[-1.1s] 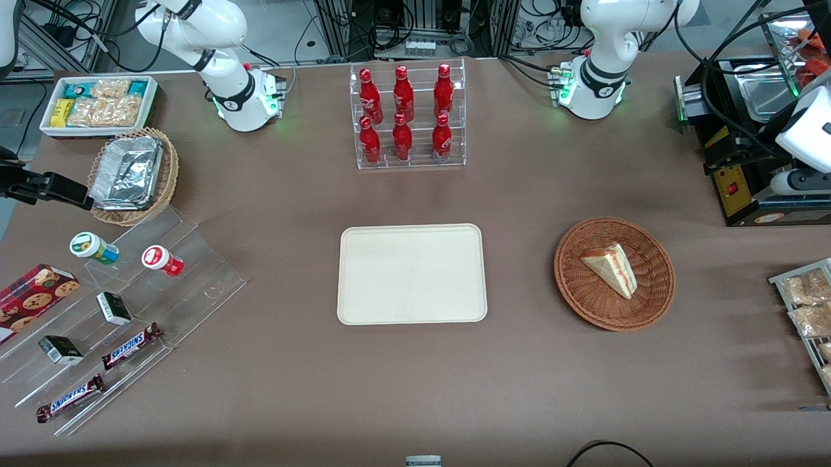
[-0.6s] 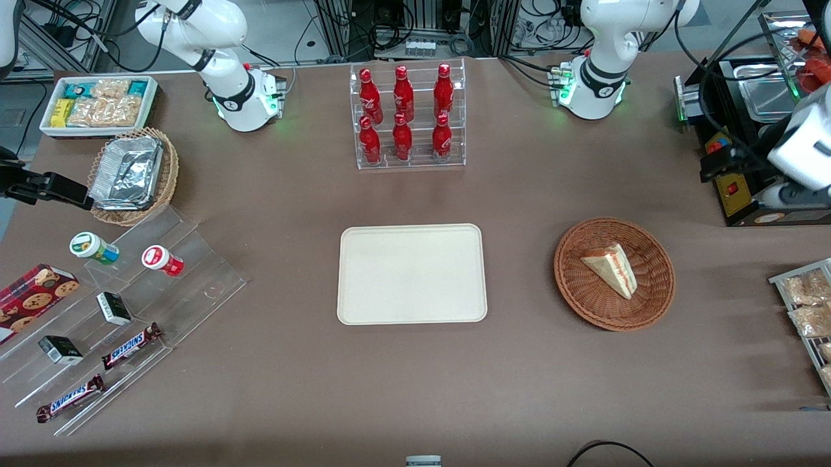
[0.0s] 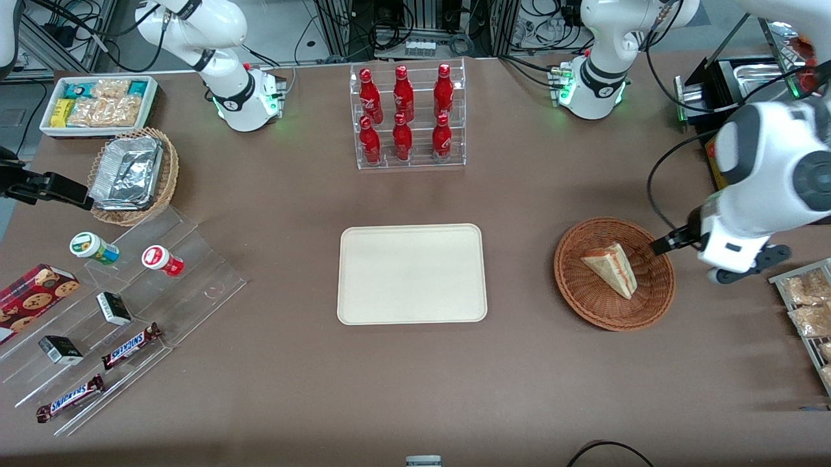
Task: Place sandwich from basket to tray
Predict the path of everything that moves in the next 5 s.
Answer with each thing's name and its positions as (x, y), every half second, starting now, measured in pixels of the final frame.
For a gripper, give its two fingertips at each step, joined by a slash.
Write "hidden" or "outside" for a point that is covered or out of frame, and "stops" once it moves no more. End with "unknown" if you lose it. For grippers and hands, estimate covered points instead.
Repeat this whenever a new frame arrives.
triangular sandwich: (613, 269) (613, 269) (613, 269) (615, 271) (618, 267) (577, 257) (498, 246) (439, 261) (421, 266) (410, 270) (409, 270)
gripper: (656, 249)/(695, 231) (612, 261)/(639, 238) (604, 264)/(628, 242) (605, 267)/(615, 256) (618, 262)/(625, 255) (580, 232)/(588, 227) (489, 220)/(497, 218) (433, 245)/(440, 244) (409, 253)/(416, 253) (405, 260)/(416, 259) (405, 265)/(441, 257)

